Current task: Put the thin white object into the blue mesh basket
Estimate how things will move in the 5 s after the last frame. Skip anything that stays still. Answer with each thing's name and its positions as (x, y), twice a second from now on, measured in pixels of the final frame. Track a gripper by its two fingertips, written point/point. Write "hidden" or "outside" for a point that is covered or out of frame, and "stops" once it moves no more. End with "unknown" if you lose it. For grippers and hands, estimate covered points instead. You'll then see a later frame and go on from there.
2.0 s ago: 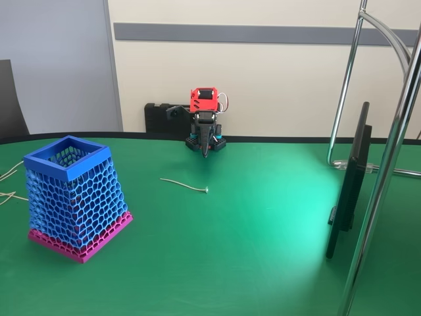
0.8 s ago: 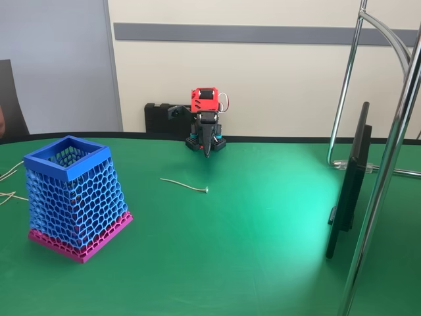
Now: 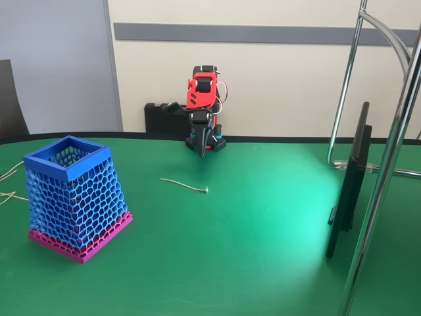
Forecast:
white candle wick with metal tab: (185, 186) (185, 186) (185, 186) (185, 186) (185, 186) (185, 186) (185, 186) (186, 185) (172, 175) (154, 163) (131, 139)
gripper: (201, 157)/(201, 157) (201, 165)/(201, 165) (200, 174)/(200, 174) (199, 183)/(197, 185) (203, 188)/(201, 191) (204, 189)/(202, 192) (204, 190)/(202, 192) (204, 190)/(203, 191) (200, 183)/(200, 183) (177, 167)/(177, 167) (155, 144)/(155, 143)

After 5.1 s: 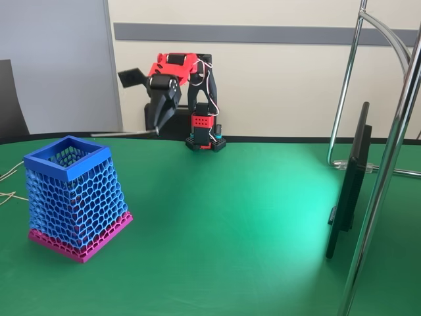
white candle wick with metal tab: (126, 134) (106, 126) (86, 119) (49, 100) (65, 121) (85, 136) (105, 136) (84, 159) (71, 187) stops
gripper: (151, 135)/(151, 134) (118, 99)/(117, 98) (95, 106)/(94, 105) (74, 107)/(49, 85) (91, 121)/(67, 101) (112, 144)/(87, 127) (140, 142)/(115, 125) (118, 129)/(95, 112) (111, 121)/(90, 104) (159, 113)/(158, 112) (200, 126)/(200, 126)

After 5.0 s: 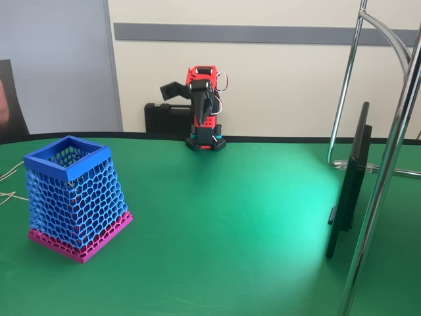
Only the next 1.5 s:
gripper: (200, 126)/(200, 126) (203, 148)/(203, 148) (204, 159)/(204, 159) (204, 159)/(204, 159)

